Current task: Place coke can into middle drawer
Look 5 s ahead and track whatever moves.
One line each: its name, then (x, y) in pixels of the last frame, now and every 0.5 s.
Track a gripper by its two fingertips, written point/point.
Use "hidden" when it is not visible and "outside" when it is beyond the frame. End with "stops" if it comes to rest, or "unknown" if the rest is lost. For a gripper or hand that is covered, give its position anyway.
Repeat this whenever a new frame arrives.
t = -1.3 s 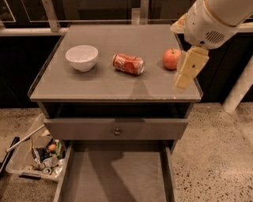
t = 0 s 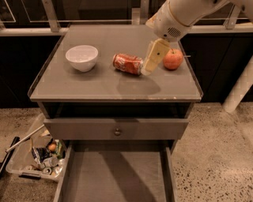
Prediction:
red coke can: (128, 64) (128, 64) (128, 64) (128, 64) (127, 65) (127, 66) (127, 66) (126, 65) (126, 63) (131, 62) (142, 67)
robot gripper: (145, 73)/(146, 24) (137, 76)/(141, 33) (130, 78)/(135, 42) (125, 79)/(131, 49) (124, 77)/(129, 54) (124, 74)/(127, 59) (124, 73)/(127, 59) (123, 71)/(126, 59) (124, 70)/(127, 57) (130, 70)/(132, 55) (141, 75)/(143, 58)

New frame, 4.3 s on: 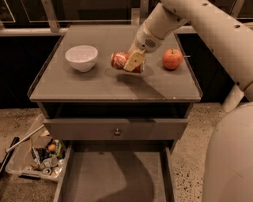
red coke can: (128, 62) (138, 64) (150, 71) (161, 93) (165, 100) (162, 108) (157, 130) (147, 149) (138, 152) (137, 152) (134, 152)
robot gripper: (126, 70)/(129, 56) (137, 73)/(139, 56) (149, 80)/(151, 61) (161, 104)/(161, 83) (164, 112)/(164, 90) (162, 121)/(162, 97) (157, 145)/(157, 119) (147, 163)/(147, 137) (137, 166)/(139, 142) (136, 165)/(138, 142) (133, 165)/(134, 143)

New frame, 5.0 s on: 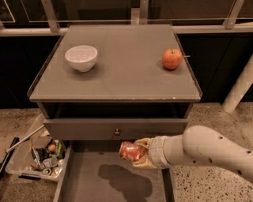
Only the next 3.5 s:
red coke can: (134, 152) (135, 155) (136, 157) (134, 160) (131, 165) (128, 170) (126, 172) (126, 172)
robot gripper: (133, 165)/(134, 143) (134, 166)/(136, 146) (135, 167)/(138, 149) (133, 170)/(135, 152) (130, 175)/(132, 157) (127, 179)/(130, 162) (126, 181)/(129, 164) (126, 181)/(129, 164)

